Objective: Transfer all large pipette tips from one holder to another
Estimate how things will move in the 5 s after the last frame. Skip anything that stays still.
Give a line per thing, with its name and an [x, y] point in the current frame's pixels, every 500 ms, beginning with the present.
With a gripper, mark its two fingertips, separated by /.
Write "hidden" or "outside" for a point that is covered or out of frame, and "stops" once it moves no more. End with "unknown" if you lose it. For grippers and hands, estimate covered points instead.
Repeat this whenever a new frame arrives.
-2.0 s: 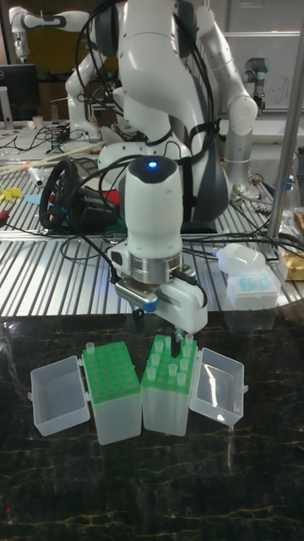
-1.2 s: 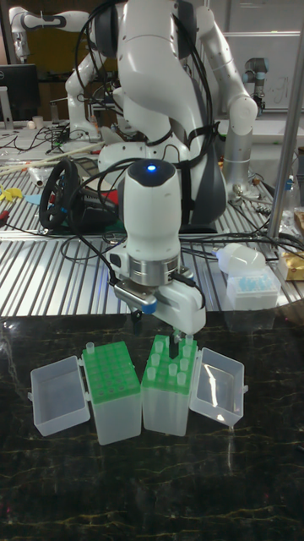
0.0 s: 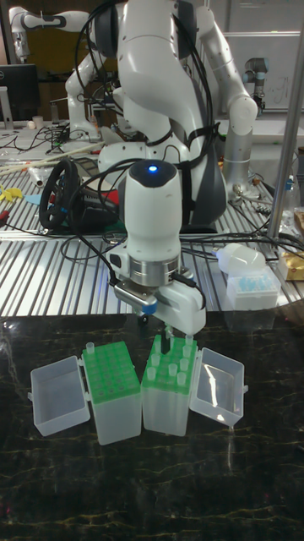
large translucent pipette tip: [158, 368] [153, 367] [154, 366] [154, 366] [156, 365] [154, 359] [151, 351] [146, 344] [143, 339] stops
green-topped tip holder with lid: [190, 386] [184, 386] [184, 386] [185, 386] [187, 386] [185, 386] [183, 386] [182, 384] stops
robot gripper: [144, 339]/[165, 353] [152, 344]/[158, 348] [152, 344]/[159, 348] [153, 343]/[160, 347] [156, 342]/[162, 346] [152, 335]/[159, 340] [148, 328]/[155, 332] [141, 318]/[148, 322] [135, 310]/[143, 313] stops

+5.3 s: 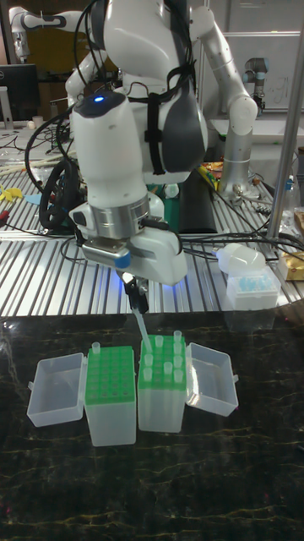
large translucent pipette tip: [145, 339] [143, 331] [140, 323] [139, 317] [129, 314] [119, 311] [105, 319] [95, 325] [90, 327] stops
robot gripper: [135, 310]/[144, 313] [134, 301]/[143, 305] [132, 293]/[141, 297] [131, 286]/[140, 290] [121, 284]/[131, 288] [111, 282]/[121, 286] [97, 290]/[107, 293] [87, 296]/[97, 299] [81, 298]/[92, 301] stops

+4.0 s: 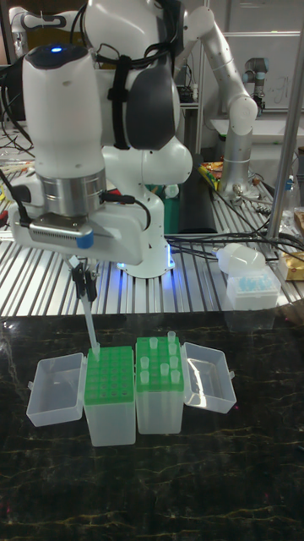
large translucent pipette tip: [90, 327] [90, 327] [89, 327] [88, 327] [89, 332] [90, 338] [91, 344] [93, 351] [93, 352] [93, 353] [96, 367]
robot gripper: [81, 298]/[92, 301] [80, 298]/[91, 301] [80, 298]/[90, 301] [79, 298]/[89, 300] [79, 303]/[90, 305] [79, 308]/[90, 310] [81, 315]/[92, 317] [84, 322]/[94, 324] [82, 325]/[94, 327] [81, 327]/[94, 329] [73, 326]/[102, 330]

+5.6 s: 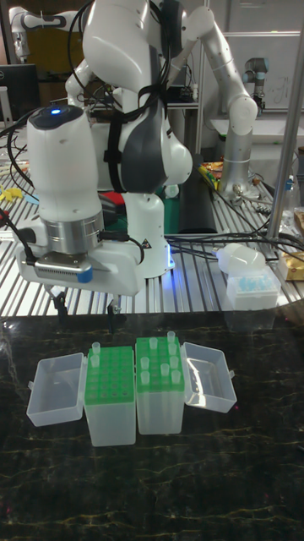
robot gripper: [64, 325]/[112, 332] [78, 322]/[128, 328] [88, 328]/[139, 331] [97, 333]/[151, 334] [101, 339]/[155, 340] [106, 345]/[159, 346] [109, 347]/[158, 348] [113, 350]/[156, 351] [117, 352]/[154, 353] [121, 355]/[151, 355] [125, 357]/[149, 358]

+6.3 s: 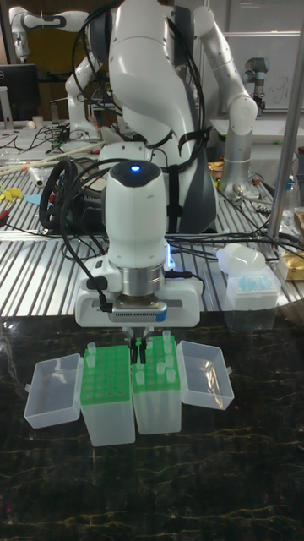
large translucent pipette tip: [97, 384] [91, 385] [86, 386] [80, 387] [75, 388] [69, 389] [63, 390] stops
green-topped tip holder with lid: [85, 395] [81, 395] [78, 395] [74, 396] [71, 396] [68, 397] [64, 397] stops
robot gripper: [134, 363]/[143, 364] [132, 360]/[148, 361] [130, 357]/[152, 358] [128, 353]/[157, 356] [125, 350]/[162, 353] [123, 347]/[166, 351] [121, 343]/[171, 348] [103, 340]/[156, 344] [83, 339]/[138, 343] [70, 350]/[125, 349] [57, 362]/[112, 355]

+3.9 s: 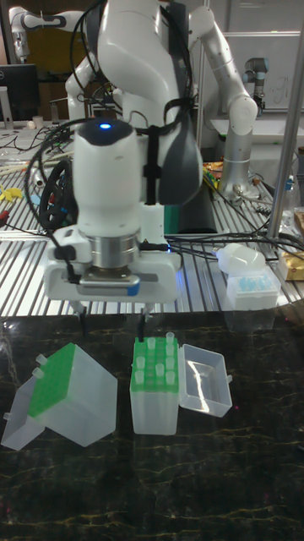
large translucent pipette tip: [62, 390] [62, 390] [62, 390] [62, 390] [63, 390] [66, 391] [68, 392] [74, 389] [79, 386] [68, 390] [62, 392]
green-topped tip holder with lid: [64, 397] [64, 397] [64, 397] [64, 397] [64, 398] [67, 399] [70, 401] [73, 399] [74, 396] [68, 398] [65, 400]
robot gripper: [85, 337]/[141, 341] [73, 348]/[128, 348] [60, 359]/[115, 354] [52, 369]/[107, 359] [53, 375]/[108, 363] [60, 376]/[114, 365] [67, 378]/[121, 367] [75, 377]/[127, 367] [85, 372]/[136, 364] [97, 358]/[148, 354] [105, 350]/[156, 347]

